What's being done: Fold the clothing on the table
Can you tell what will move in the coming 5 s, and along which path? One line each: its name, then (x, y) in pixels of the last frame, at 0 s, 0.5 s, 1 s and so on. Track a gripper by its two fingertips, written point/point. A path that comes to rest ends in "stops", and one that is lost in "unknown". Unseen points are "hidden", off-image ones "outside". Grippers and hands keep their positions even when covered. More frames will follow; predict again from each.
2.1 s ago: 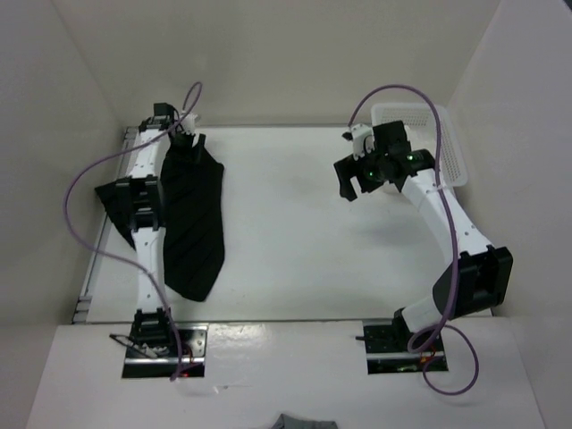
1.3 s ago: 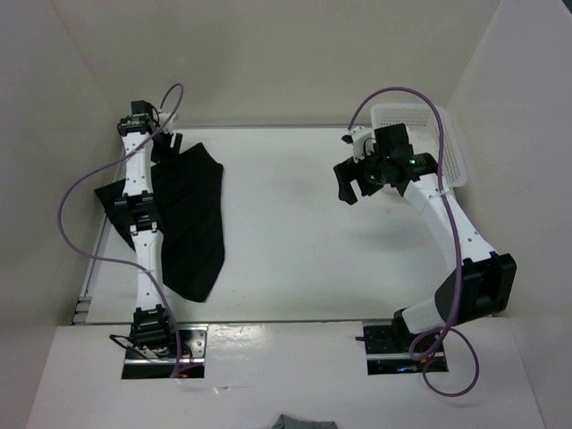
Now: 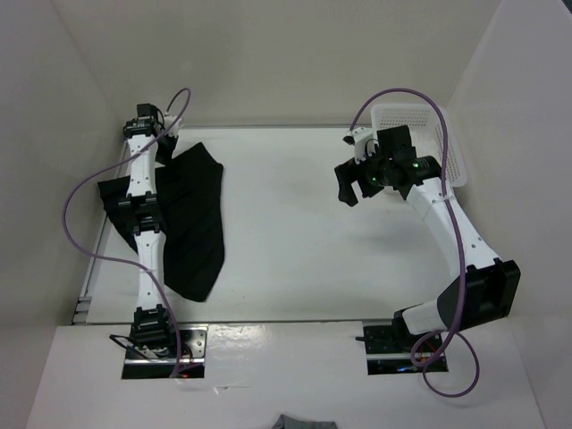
black pleated skirt: (176, 217) (177, 213) (163, 210) (164, 224) (222, 238) (250, 235) (225, 230) (204, 232) (195, 230) stops
robot's left gripper: (170, 166)/(170, 166) (158, 148)/(158, 148) (145, 154)/(145, 154) (147, 148)/(147, 148) (242, 185)/(242, 185) (254, 197)/(254, 197) (207, 183)/(207, 183) (165, 188)/(165, 188) (135, 192)/(164, 196) (123, 182)/(156, 187) (128, 198)/(160, 203)
robot's right gripper: (340, 197)/(363, 182) (341, 196)/(364, 180) (341, 200)/(364, 184) (343, 201)/(367, 184) (351, 203)/(376, 185) (350, 205)/(376, 188) (351, 210)/(376, 193) (349, 211)/(374, 194) (310, 232)/(329, 216) (272, 235)/(288, 217) (267, 243)/(282, 226)

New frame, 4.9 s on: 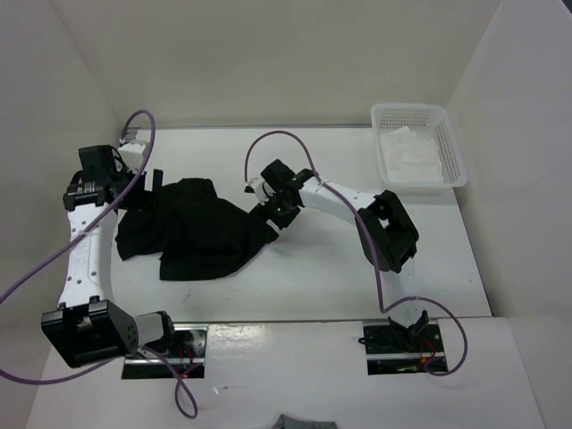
black pleated skirt: (194, 230) (194, 230) (205, 225) (218, 220) (222, 218) (222, 218) (222, 218) (222, 218) (221, 219) (215, 218) (210, 220)
robot's left gripper: (128, 198)/(160, 202) (125, 201)/(157, 206) (124, 204)/(157, 210) (127, 204)/(159, 210) (162, 171)/(188, 177) (194, 164)/(215, 169) (194, 177)/(211, 181) (197, 175)/(210, 177) (200, 187)/(208, 188) (197, 184)/(197, 184) (188, 186)/(188, 186)
robot's right gripper: (267, 242)/(282, 225) (256, 247)/(269, 231) (272, 232)/(272, 232) (295, 204)/(313, 183) (305, 181)/(328, 167) (303, 203)/(324, 188) (304, 204)/(325, 189) (305, 203)/(325, 187) (306, 202)/(326, 186) (303, 206)/(323, 192) (288, 214)/(306, 207)

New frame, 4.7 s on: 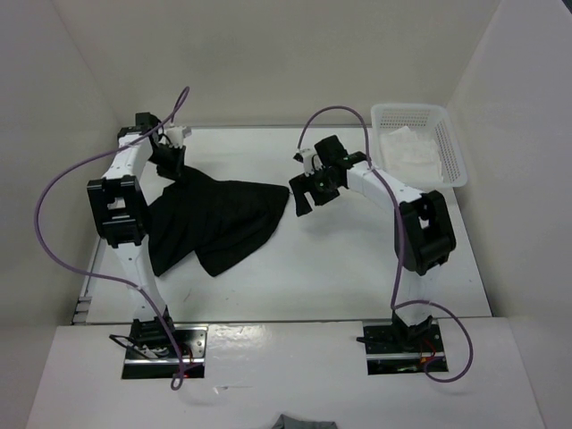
black pleated skirt: (211, 218) (209, 222) (206, 226) (206, 228) (206, 230) (206, 230) (207, 229) (219, 227) (232, 224) (240, 224) (238, 227)
robot's left gripper: (187, 182)/(187, 182) (189, 188)/(189, 188) (189, 193)/(189, 193) (189, 195)/(189, 195) (189, 197)/(189, 197) (189, 199)/(189, 199) (186, 191)/(186, 191) (175, 159)/(175, 159) (164, 179)/(164, 179) (167, 198)/(167, 198) (178, 183)/(178, 183)
robot's right gripper: (298, 214)/(316, 204) (281, 206)/(298, 200) (276, 209)/(292, 206) (273, 197)/(289, 193) (277, 197)/(290, 194) (275, 192)/(284, 190) (282, 189)/(282, 189) (282, 142)/(282, 142) (300, 155)/(300, 155) (331, 169)/(331, 169) (309, 174)/(309, 174)

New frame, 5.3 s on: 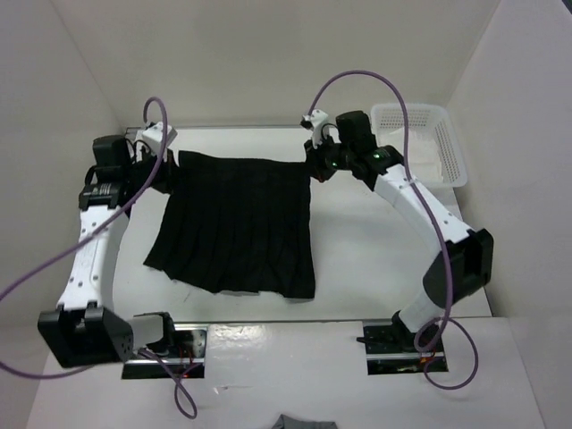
black pleated skirt: (240, 225) (243, 198) (250, 206) (250, 206) (250, 206) (253, 207) (254, 209) (256, 211) stops
robot's left gripper: (186, 173)/(186, 173) (192, 150)/(194, 151) (177, 149)/(201, 155) (202, 190)/(225, 200) (192, 206)/(215, 217) (193, 227)/(216, 239) (206, 236)/(228, 247) (214, 245)/(234, 255) (199, 193)/(222, 197) (194, 167)/(213, 167) (192, 168)/(207, 167)
robot's right gripper: (304, 170)/(304, 170) (306, 143)/(309, 142) (306, 153)/(324, 144) (300, 194)/(321, 180) (311, 209)/(333, 194) (311, 209)/(334, 194) (314, 209)/(336, 193) (314, 210)/(337, 194) (309, 186)/(331, 173) (316, 160)/(334, 154) (314, 159)/(329, 155)

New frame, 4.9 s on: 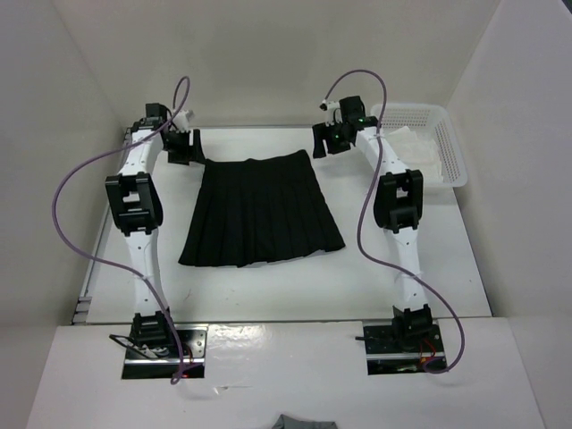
robot's left gripper: (190, 163)/(206, 163) (197, 159)/(210, 158) (211, 172)/(224, 172) (208, 173)/(222, 173) (199, 170)/(214, 171) (192, 163)/(207, 164) (193, 169)/(208, 170) (197, 171)/(211, 171) (202, 171)/(216, 171) (206, 172)/(221, 172) (216, 173)/(230, 174)
robot's right gripper: (314, 157)/(330, 152) (310, 152)/(324, 148) (306, 157)/(320, 153) (301, 161)/(314, 157) (296, 164)/(308, 161) (295, 162)/(307, 159) (293, 160)/(308, 157) (291, 149)/(308, 146) (296, 152)/(316, 150) (300, 153)/(314, 151) (302, 154)/(311, 152)

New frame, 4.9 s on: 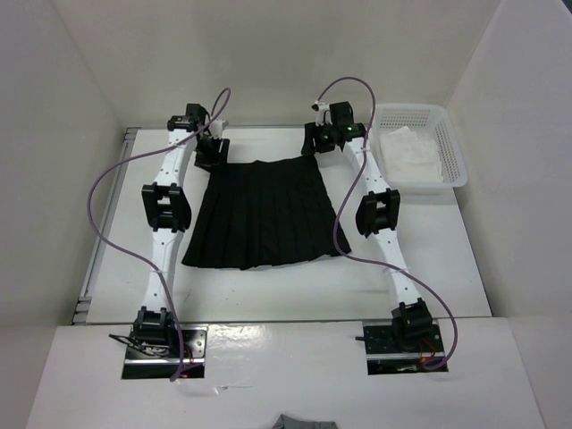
black pleated skirt: (265, 216) (268, 217) (269, 218) (269, 218) (268, 219) (267, 219) (266, 220) (265, 220) (264, 221) (268, 211) (272, 201)
robot's left gripper: (213, 172)/(227, 174) (216, 173)/(230, 175) (213, 173)/(227, 175) (213, 173)/(227, 174) (214, 174)/(227, 175) (217, 172)/(228, 173) (215, 170)/(222, 171) (219, 170)/(223, 170) (221, 170)/(221, 170) (218, 149)/(218, 149) (216, 156)/(216, 156)
robot's right gripper: (301, 153)/(312, 151) (304, 157)/(313, 155) (315, 157)/(324, 156) (313, 161)/(323, 159) (313, 166)/(319, 165) (312, 167)/(318, 166) (312, 167)/(317, 166) (312, 168)/(317, 167) (315, 167)/(315, 167) (317, 136)/(317, 136) (316, 139)/(316, 139)

